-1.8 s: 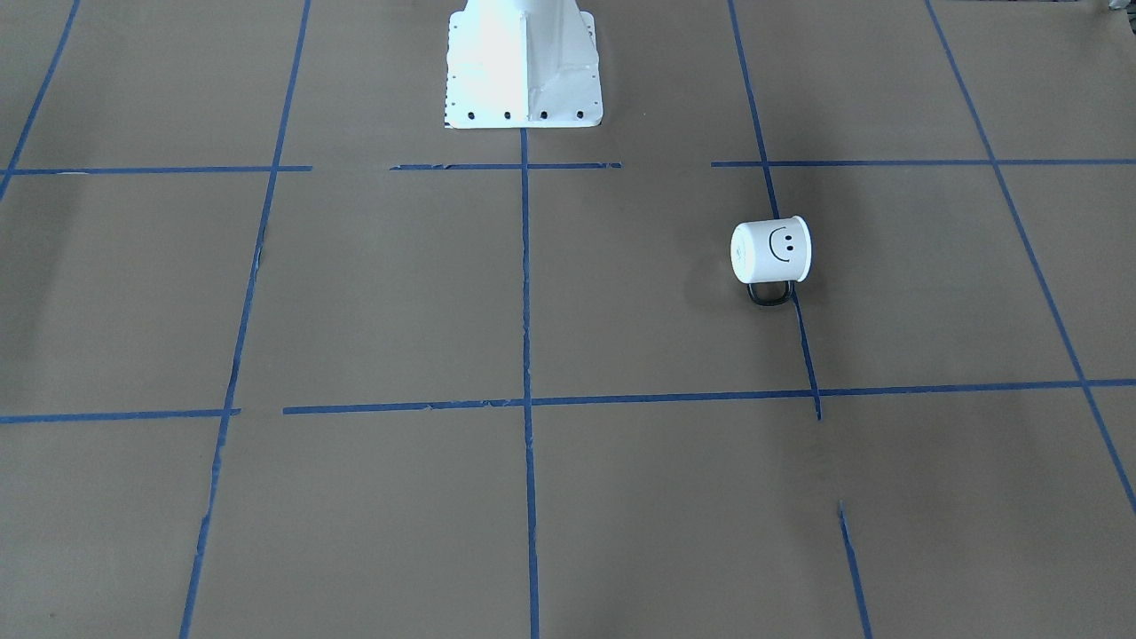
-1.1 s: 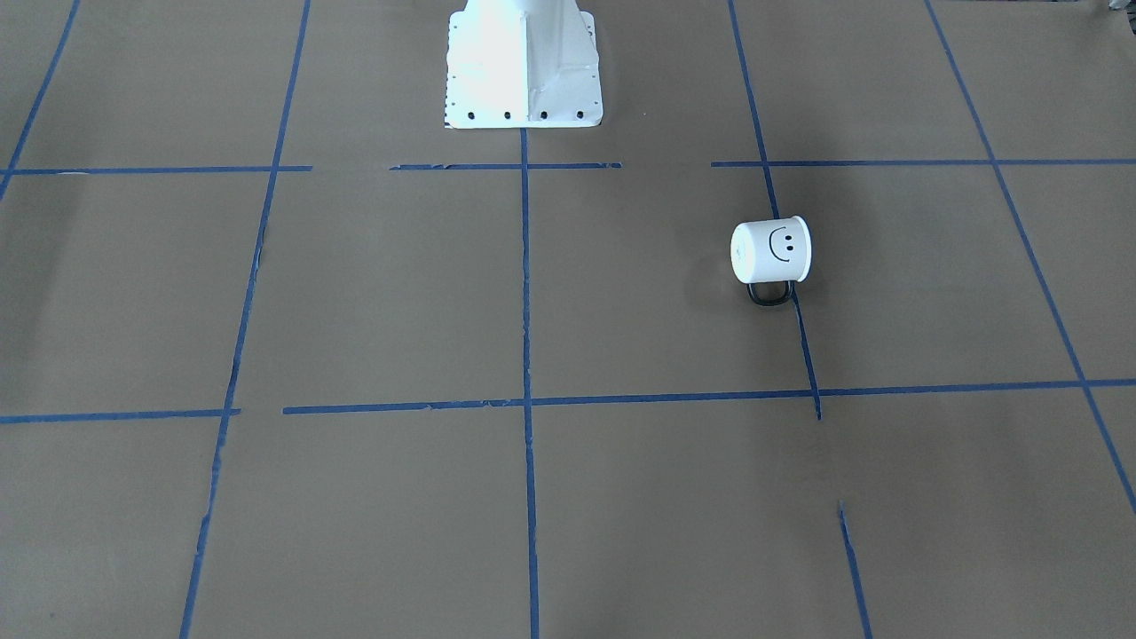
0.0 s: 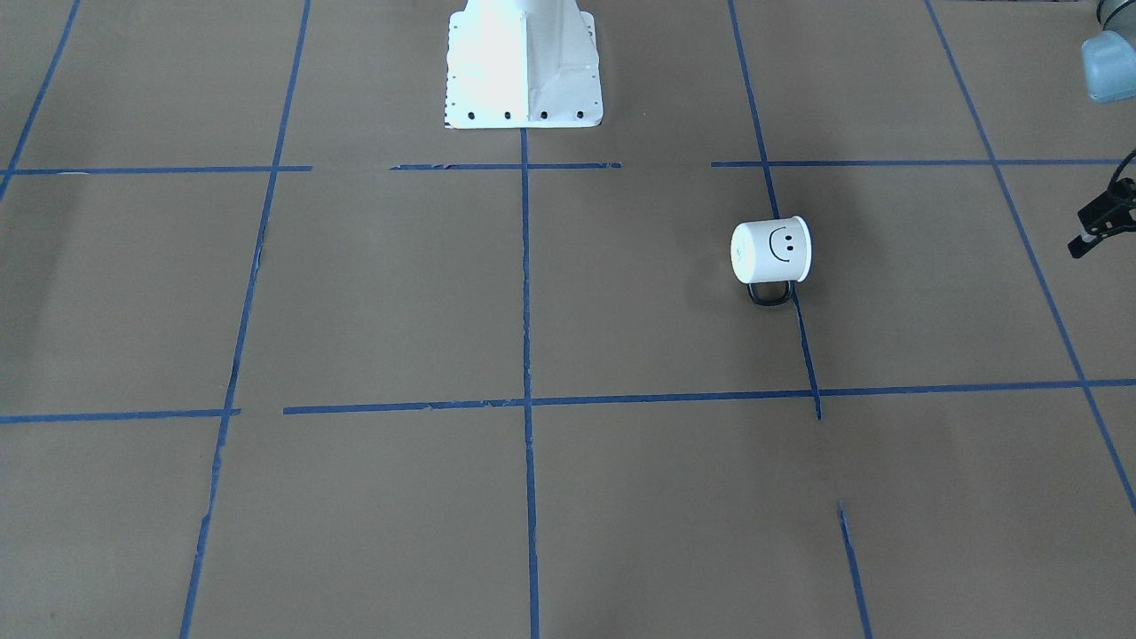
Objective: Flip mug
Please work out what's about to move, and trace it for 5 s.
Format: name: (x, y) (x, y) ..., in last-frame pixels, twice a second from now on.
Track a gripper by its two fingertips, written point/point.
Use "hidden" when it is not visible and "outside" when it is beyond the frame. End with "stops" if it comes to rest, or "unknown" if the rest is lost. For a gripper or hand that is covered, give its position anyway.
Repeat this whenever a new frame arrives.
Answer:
white smiley mug with black handle: (770, 254) (770, 254) (770, 254) (770, 253) (769, 253) (767, 252) (745, 254) (704, 257) (660, 261) (576, 279) (534, 288)
robot's left gripper: (1108, 263)/(1045, 253) (988, 252)/(939, 243) (894, 247)/(858, 240) (829, 247)/(805, 233) (806, 255)/(789, 234) (777, 250)/(762, 228) (745, 233)/(735, 218) (689, 224)/(688, 222) (635, 254)/(633, 253) (529, 273)/(526, 273) (493, 285)/(488, 285)

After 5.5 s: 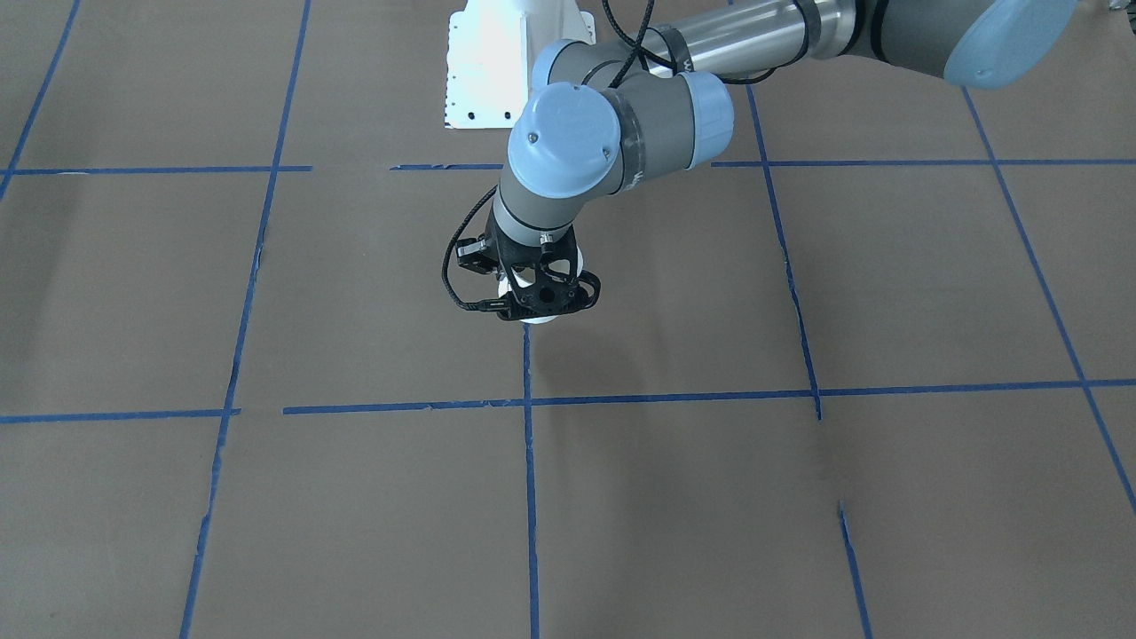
robot's left gripper: (509, 269)/(504, 269) (508, 264)/(504, 264) (507, 264)/(502, 265) (513, 258)/(481, 259) (581, 224)/(511, 222) (831, 247)/(759, 233) (1123, 256)/(1045, 235) outside outside outside outside

